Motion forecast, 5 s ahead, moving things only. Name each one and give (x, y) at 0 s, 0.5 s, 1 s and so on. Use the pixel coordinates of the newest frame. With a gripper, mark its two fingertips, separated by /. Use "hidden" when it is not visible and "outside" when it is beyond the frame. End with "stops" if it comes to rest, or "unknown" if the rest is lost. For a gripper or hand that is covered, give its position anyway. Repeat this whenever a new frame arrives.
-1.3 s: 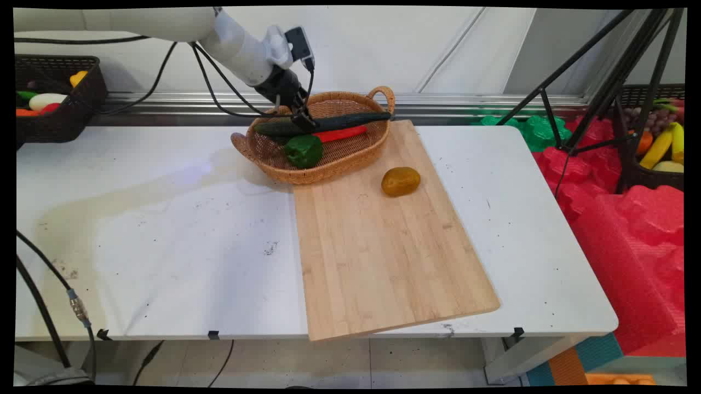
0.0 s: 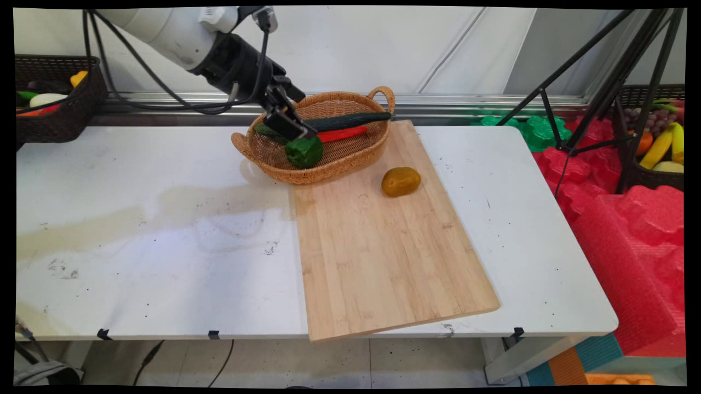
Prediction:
brown potato: (401, 182) (401, 182) (401, 182) (401, 182) (401, 183) (403, 183) (408, 174) (403, 157) (393, 139) (379, 93) (352, 62)
black robot gripper: (308, 135)/(302, 96) (330, 140)/(323, 107) (354, 149)/(345, 122) (385, 172)/(376, 151) (405, 189)/(395, 169) (411, 194)/(402, 174) (415, 184)/(406, 165) (408, 171)/(400, 148) (396, 154)/(390, 129) (385, 106)/(377, 83) (361, 72)/(351, 53)

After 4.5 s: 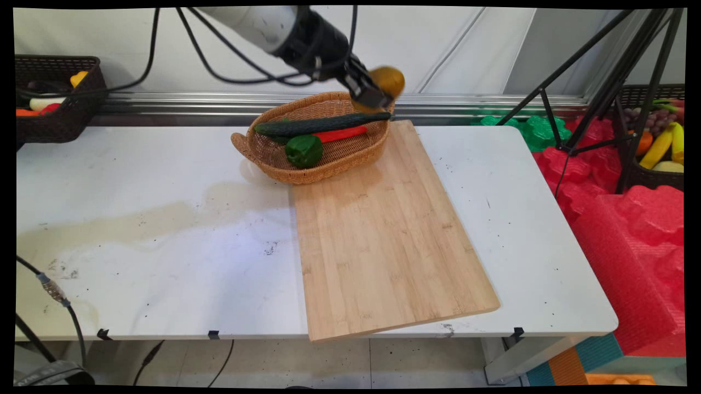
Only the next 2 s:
brown potato: (378, 90) (350, 60) (326, 52) (319, 74) (329, 94)
black robot gripper: (384, 103)/(376, 80) (359, 70)/(349, 52) (335, 61)/(325, 44) (328, 82)/(320, 66) (337, 102)/(330, 87)

